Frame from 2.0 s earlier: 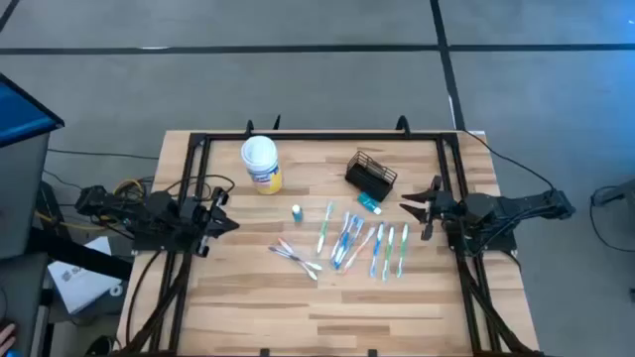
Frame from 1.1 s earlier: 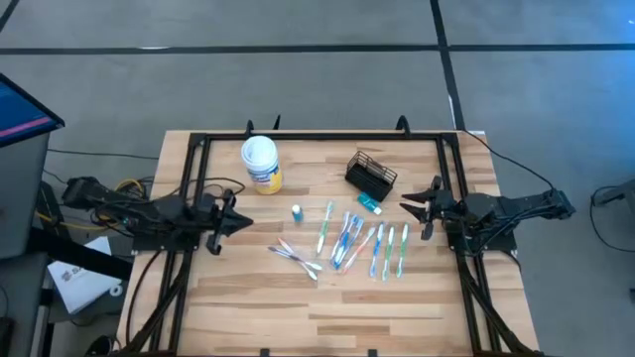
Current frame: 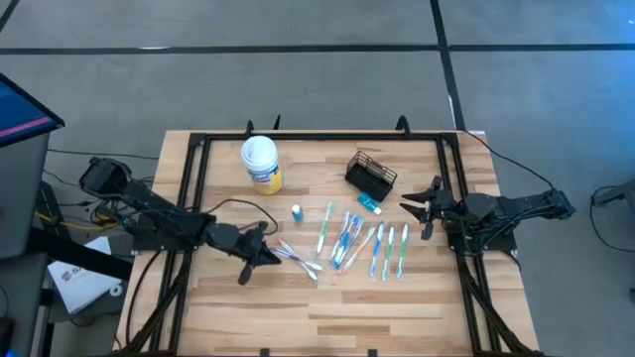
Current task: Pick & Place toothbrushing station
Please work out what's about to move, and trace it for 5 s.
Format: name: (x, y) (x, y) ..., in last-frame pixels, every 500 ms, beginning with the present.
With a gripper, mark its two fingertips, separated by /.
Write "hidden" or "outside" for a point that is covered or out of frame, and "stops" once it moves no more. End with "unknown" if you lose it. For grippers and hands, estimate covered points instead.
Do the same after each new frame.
purple toothbrush: (296, 258) (296, 258) (296, 258) (296, 258) (296, 258) (296, 258) (296, 259) (296, 258) (296, 258) (306, 257) (320, 253)
robot's left gripper: (282, 263)/(282, 263) (295, 268)/(295, 268) (309, 264)/(309, 265) (309, 262)/(308, 270) (306, 260)/(304, 267) (307, 260)/(305, 267) (306, 261)/(305, 268) (307, 264)/(307, 265) (308, 264)/(308, 264) (315, 262)/(315, 262) (330, 254)/(330, 254)

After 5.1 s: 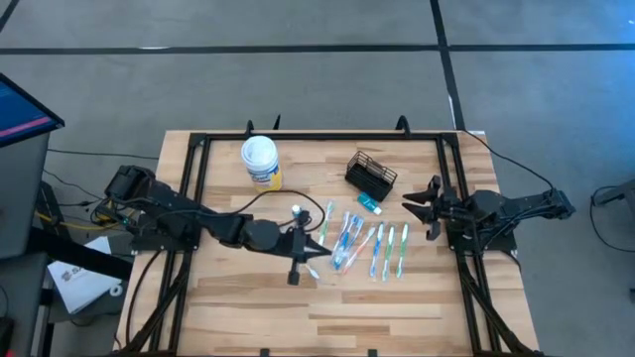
purple toothbrush: (323, 252) (330, 243) (336, 235) (342, 226) (342, 226) (342, 226) (343, 226) (344, 227) (345, 227) (351, 218) (365, 199)
robot's left gripper: (332, 250)/(332, 250) (341, 226)/(341, 226) (344, 222)/(344, 222) (345, 222)/(345, 222) (345, 221)/(345, 221) (345, 221)/(345, 221) (345, 221)/(345, 221) (345, 222)/(345, 222) (345, 223)/(345, 223) (335, 219)/(335, 219) (321, 220)/(321, 221)
robot's right gripper: (402, 203)/(403, 196) (396, 205)/(396, 197) (380, 207)/(381, 199) (355, 219)/(356, 210) (355, 224)/(354, 215) (341, 225)/(341, 216) (345, 227)/(345, 218) (345, 225)/(345, 224) (345, 224)/(345, 224) (351, 218)/(351, 218) (365, 185)/(365, 185)

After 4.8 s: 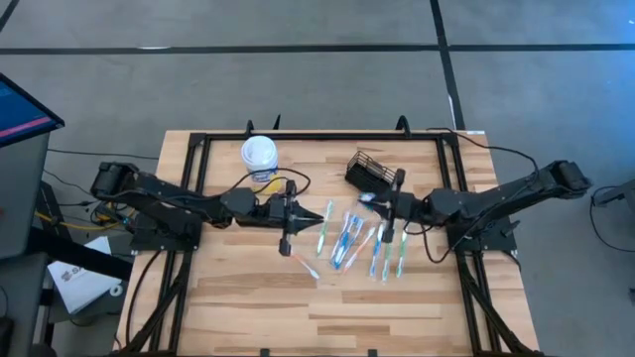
purple toothbrush: (359, 206) (374, 187) (389, 168) (392, 163) (391, 165) (391, 170) (391, 174) (391, 175) (390, 174) stops
robot's left gripper: (323, 218)/(323, 220) (321, 220)/(321, 221) (320, 228)/(320, 229) stops
robot's right gripper: (359, 197)/(359, 197) (375, 172)/(375, 172) (391, 155)/(391, 155) (394, 152)/(394, 152) (392, 155)/(392, 155) (392, 160)/(392, 160) (393, 164)/(393, 164) (393, 166)/(393, 166) (390, 168)/(392, 166) (390, 167)/(393, 164) (389, 167)/(396, 160)

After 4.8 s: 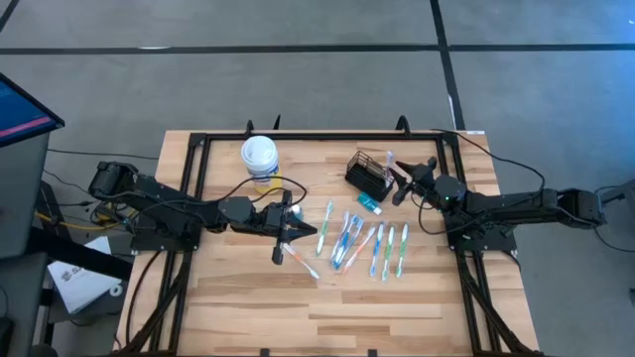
orange toothbrush: (300, 259) (300, 259) (300, 259) (300, 259) (300, 259) (300, 259) (299, 259) (302, 258) (306, 257) (320, 253) (331, 241)
robot's left gripper: (317, 231)/(317, 232) (317, 232)/(317, 233) (310, 254)/(310, 255) (309, 265)/(308, 268) (307, 260)/(305, 267) (310, 263)/(307, 269) (307, 263)/(305, 269) (306, 266)/(306, 267) (313, 264)/(313, 265) (329, 254)/(329, 254) (338, 236)/(338, 237)
robot's right gripper: (389, 167)/(395, 162) (388, 168)/(396, 160) (386, 179)/(392, 169) (380, 187)/(385, 178) stops

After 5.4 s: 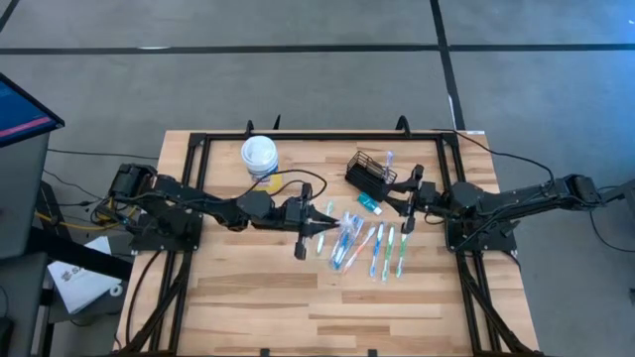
orange toothbrush: (335, 228) (343, 221) (354, 217) (358, 215) (360, 213) (360, 212) (361, 211) (361, 211) (361, 210) (361, 209) (364, 198)
robot's left gripper: (340, 223)/(340, 223) (341, 212)/(341, 212) (362, 209)/(362, 209) (365, 204)/(365, 205) (365, 205)/(365, 206) (365, 203)/(365, 204) (365, 203)/(365, 204) (365, 204)/(365, 204) (365, 203)/(365, 205) (365, 201)/(365, 207) (340, 196)/(340, 202)
robot's right gripper: (379, 195)/(381, 186) (380, 198)/(381, 189) (380, 201)/(381, 192) (376, 201)/(377, 192) (364, 205)/(365, 195) (368, 208)/(368, 198) (369, 210)/(369, 200) (367, 205)/(367, 198) (366, 202)/(366, 202) (367, 201)/(367, 201) (370, 192)/(370, 192)

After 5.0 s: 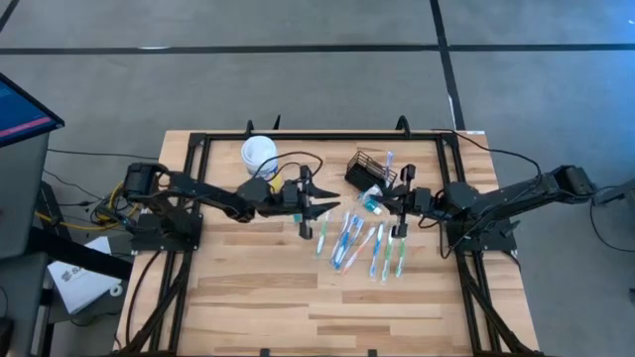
orange toothbrush: (364, 198) (363, 179) (365, 160) (370, 148) (367, 145) stops
robot's left gripper: (340, 196)/(340, 202) (337, 209)/(337, 215) stops
robot's right gripper: (370, 192)/(370, 192) (371, 170)/(371, 170) (370, 151)/(370, 151) (376, 140)/(376, 140) (371, 136)/(371, 136) (371, 137)/(371, 137) (370, 137)/(370, 137) stops

